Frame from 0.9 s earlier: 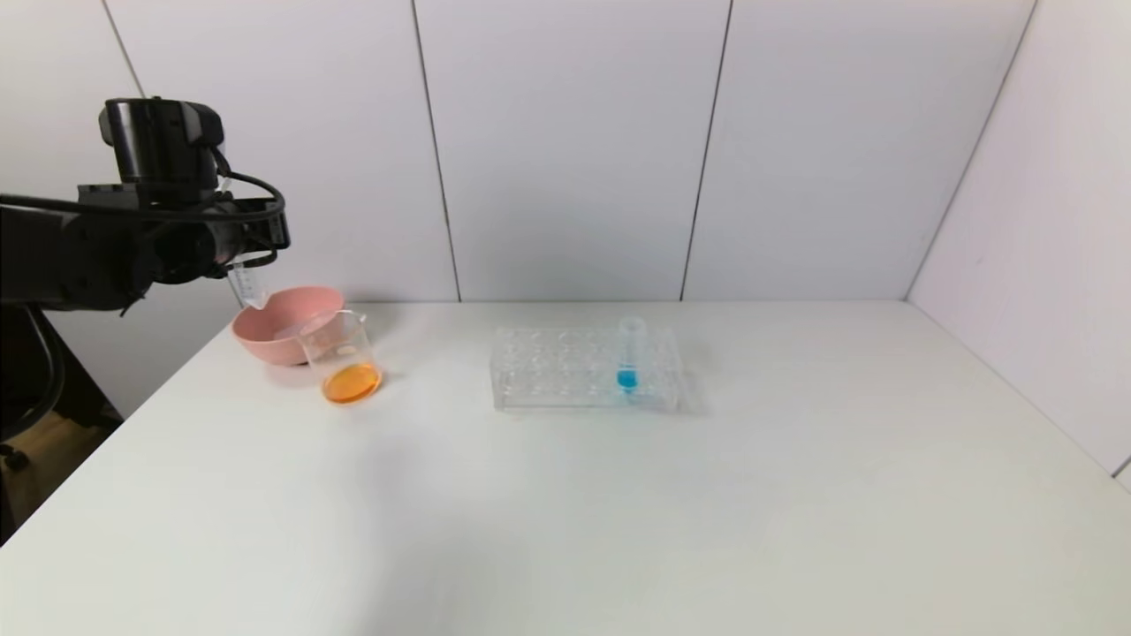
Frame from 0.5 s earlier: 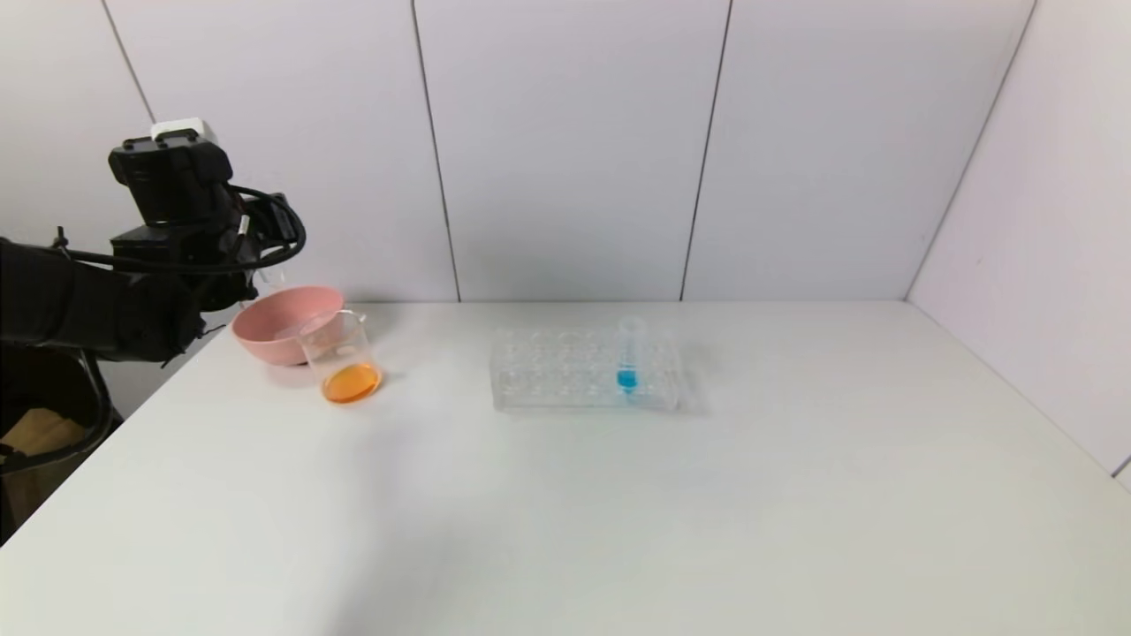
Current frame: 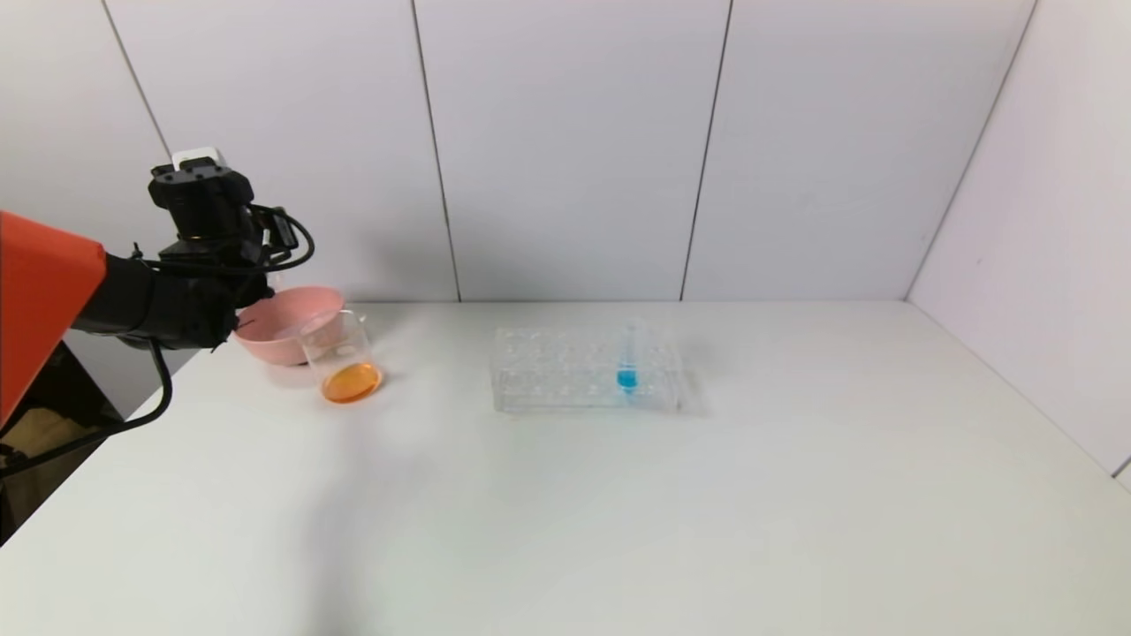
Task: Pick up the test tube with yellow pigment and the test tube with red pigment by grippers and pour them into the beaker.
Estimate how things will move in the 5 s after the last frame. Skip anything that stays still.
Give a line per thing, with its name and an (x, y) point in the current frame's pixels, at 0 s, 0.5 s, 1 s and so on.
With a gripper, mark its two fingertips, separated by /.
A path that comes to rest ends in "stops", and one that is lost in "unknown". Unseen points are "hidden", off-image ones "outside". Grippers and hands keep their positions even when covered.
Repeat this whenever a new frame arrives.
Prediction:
empty clear test tube: (262, 291) (271, 320) stops
robot's left gripper: (234, 220)/(254, 215) (246, 231)/(269, 225) (215, 225)/(283, 207) (182, 169)/(274, 153) (28, 96)/(172, 106) outside outside outside outside outside outside

